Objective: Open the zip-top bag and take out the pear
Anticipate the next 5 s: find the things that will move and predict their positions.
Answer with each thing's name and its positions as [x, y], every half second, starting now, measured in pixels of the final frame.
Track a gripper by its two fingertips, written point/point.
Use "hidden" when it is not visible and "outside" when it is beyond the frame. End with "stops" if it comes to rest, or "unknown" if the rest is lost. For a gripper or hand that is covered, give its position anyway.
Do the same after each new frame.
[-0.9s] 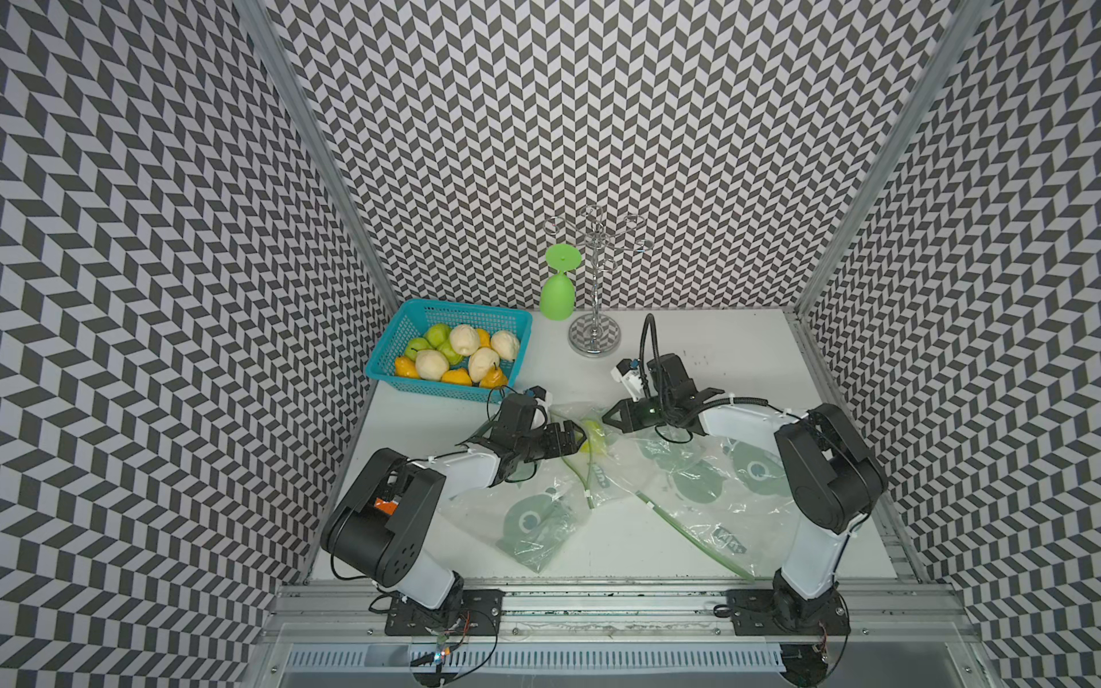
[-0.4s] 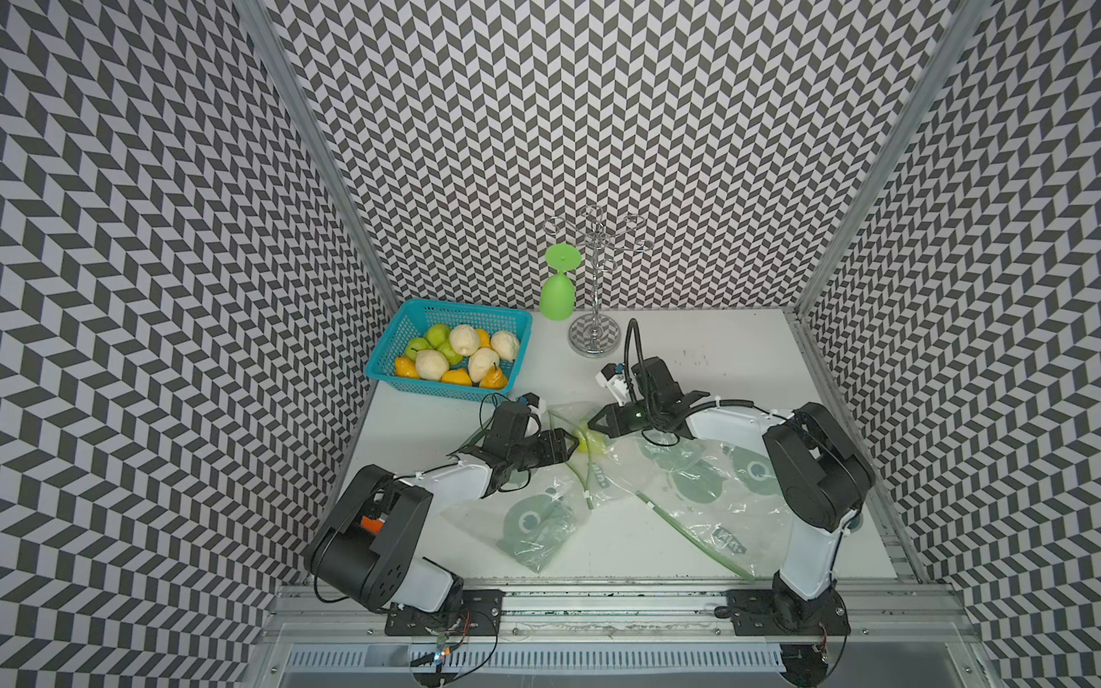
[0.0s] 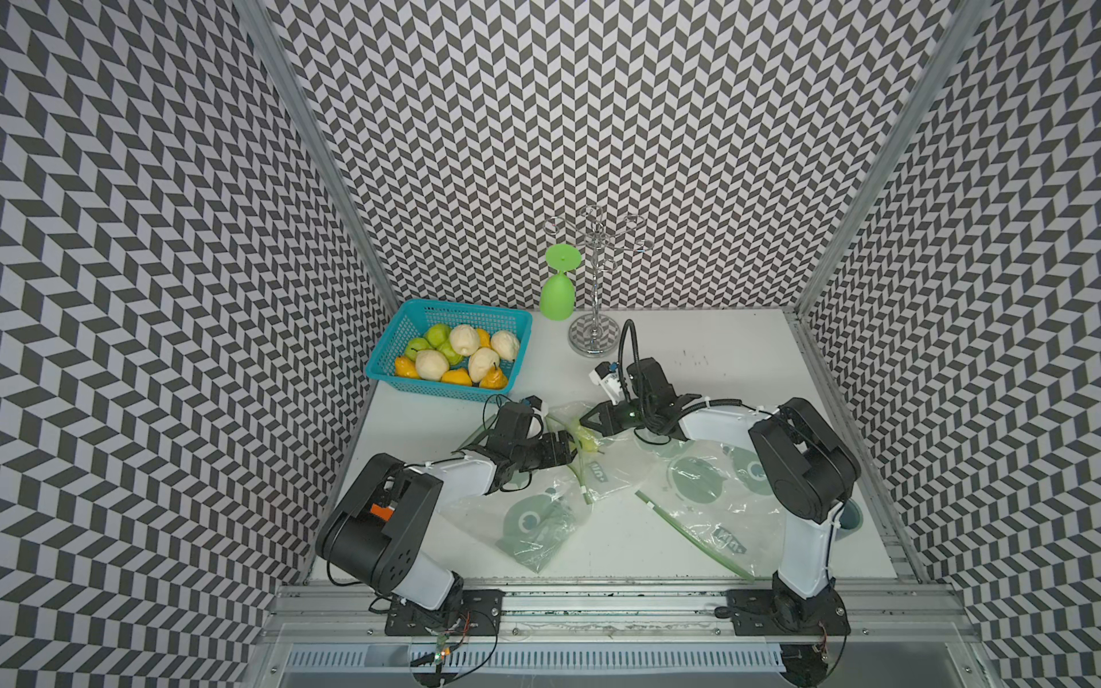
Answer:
green pear: [581, 442] [578, 445] [576, 447] [575, 450] [570, 451] [568, 454] [564, 454] [554, 439] [543, 416] [497, 372] [468, 368]
robot's left gripper: [553, 452]/[581, 446] [556, 438]/[585, 433] [559, 436]/[585, 434] [560, 438]/[584, 436] [554, 442]/[578, 443] [552, 443]/[577, 447] [538, 445]/[573, 451] [540, 447]/[564, 451] [526, 415]/[550, 415] [475, 371]/[498, 364] [440, 370]/[473, 352]
robot's right gripper: [581, 422]/[582, 422] [576, 421]/[577, 421] [575, 423]/[576, 422] [579, 424]/[580, 424] [614, 430]/[615, 430] [648, 416]/[649, 417] [648, 415]/[650, 415] [648, 414]/[650, 415] [650, 413]/[651, 414] [656, 411]/[657, 411] [657, 400]/[675, 405]

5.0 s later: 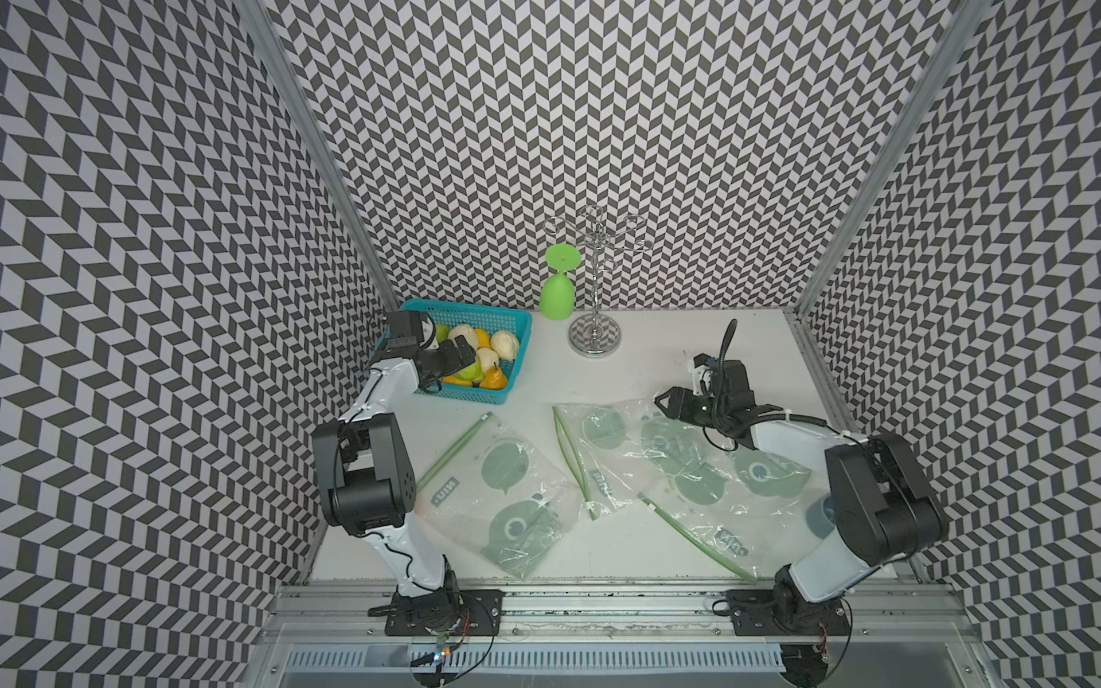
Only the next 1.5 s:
robot's left gripper: [440, 370]/[473, 352] [447, 359]/[488, 350] [454, 398]/[498, 399] [442, 406]/[484, 406]
robot's right gripper: [657, 400]/[675, 405] [722, 362]/[763, 371] [747, 401]/[793, 413] [738, 412]/[783, 419]

